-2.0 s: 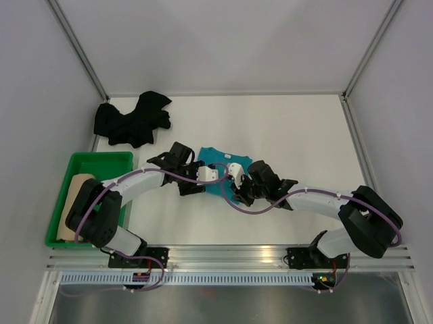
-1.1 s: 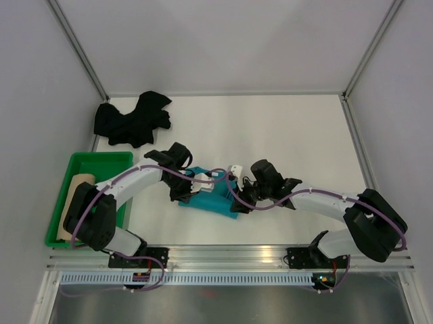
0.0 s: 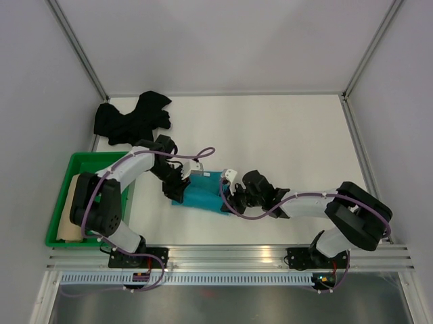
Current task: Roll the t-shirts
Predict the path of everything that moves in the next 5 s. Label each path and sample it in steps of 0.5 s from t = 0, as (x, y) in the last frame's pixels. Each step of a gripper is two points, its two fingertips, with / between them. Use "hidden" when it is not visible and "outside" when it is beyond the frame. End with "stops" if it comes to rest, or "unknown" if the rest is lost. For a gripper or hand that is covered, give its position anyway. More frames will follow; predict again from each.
robot's left gripper: (183, 198)/(183, 202) (183, 195)/(184, 199) (185, 204)/(185, 204) (184, 201)/(186, 207) (188, 194)/(191, 200) (188, 197)/(188, 197) (184, 196)/(184, 196) (184, 195)/(184, 195) (182, 190)/(184, 192) (180, 189)/(180, 189) (182, 188)/(182, 188)
robot's right gripper: (222, 208)/(222, 208) (223, 206)/(223, 206) (226, 213)/(226, 213) (229, 212)/(229, 212) (230, 211)/(230, 211) (231, 212)/(231, 212) (230, 200)/(234, 198) (232, 196)/(240, 189) (224, 195)/(224, 195) (226, 201)/(226, 201) (230, 204)/(230, 204)

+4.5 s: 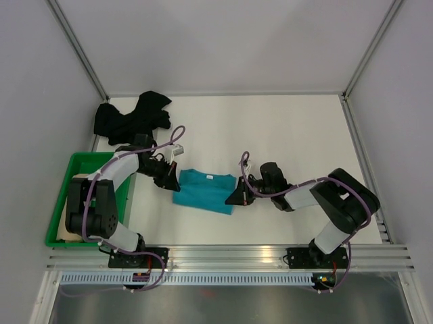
robot's left gripper: (180, 189)/(180, 189) (182, 188)/(182, 188) (183, 186)/(183, 186) (183, 185)/(183, 185) (183, 185)/(183, 185) (182, 184)/(183, 184) (174, 168)/(180, 173) (190, 182)/(190, 198) (188, 185)/(187, 198) (186, 195)/(186, 195) (181, 201)/(181, 201)
robot's right gripper: (226, 202)/(226, 202) (230, 204)/(230, 204) (236, 197)/(241, 196) (210, 193)/(210, 193) (204, 186)/(204, 186) (206, 181)/(206, 181) (206, 182)/(206, 182) (206, 184)/(206, 184) (205, 185)/(205, 185) (212, 179)/(215, 176) (227, 195)/(231, 183)

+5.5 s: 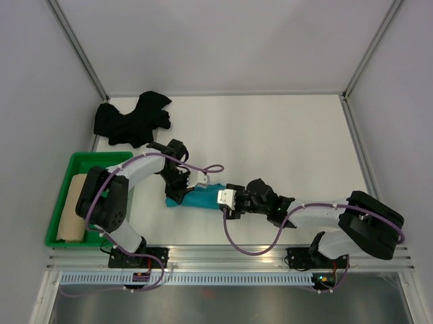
teal t-shirt: (197, 196) (197, 196) (198, 196) (202, 195) (206, 200) (207, 202) (207, 204) (207, 203) (208, 201) (209, 199) (210, 197)
robot's left gripper: (181, 202)/(181, 202) (181, 200)/(181, 203) (179, 197)/(178, 206) (179, 201)/(179, 202) (179, 207)/(179, 208) (181, 193)/(184, 201) (184, 197)/(184, 197) (185, 199)/(185, 199) (185, 198)/(185, 198) (186, 195)/(186, 195) (185, 194)/(185, 194)
robot's right gripper: (220, 209)/(222, 192) (219, 204)/(219, 204) (222, 199)/(222, 199) (224, 199)/(224, 199) (230, 209)/(230, 209) (233, 209)/(233, 209) (233, 212)/(233, 212) (232, 209)/(238, 204) (230, 200)/(232, 198) (236, 198)/(236, 198) (236, 195)/(236, 195)

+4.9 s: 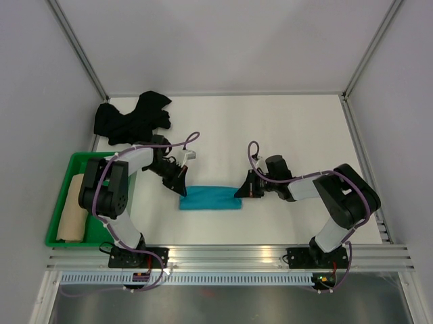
teal t-shirt: (210, 198) (211, 194) (211, 193) (210, 192) (208, 189) (197, 183) (174, 165) (152, 160) (137, 174) (123, 187) (118, 199)
robot's left gripper: (185, 194)/(185, 194) (175, 176)/(181, 181) (208, 178)/(209, 196) (213, 186)/(211, 202) (211, 185)/(211, 193) (194, 177)/(196, 183) (179, 149)/(182, 155) (105, 146)/(111, 149) (97, 187)/(104, 190) (104, 198)/(110, 201) (108, 198)/(120, 202)
robot's right gripper: (236, 195)/(236, 195) (237, 194)/(237, 194) (236, 192)/(236, 192) (235, 191)/(235, 191) (237, 184)/(243, 184) (247, 177)/(254, 177) (248, 178)/(254, 178) (249, 179)/(256, 179) stops

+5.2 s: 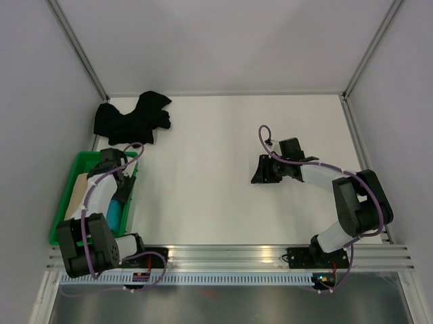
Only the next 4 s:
robot's left gripper: (108, 197)/(122, 201) (102, 186)/(103, 186) (97, 210)/(97, 210) (100, 214)/(100, 214) (112, 165)/(113, 166) (123, 169)/(124, 170) (122, 173)/(124, 174) (124, 152)/(145, 161) (82, 186)/(108, 184)
robot's right gripper: (252, 181)/(258, 181) (252, 179)/(257, 179) (246, 175)/(250, 175) (246, 176)/(250, 176) (247, 176)/(250, 175) (248, 175)/(252, 175) (249, 175)/(253, 175) (261, 159)/(280, 157) (301, 151)/(324, 157)

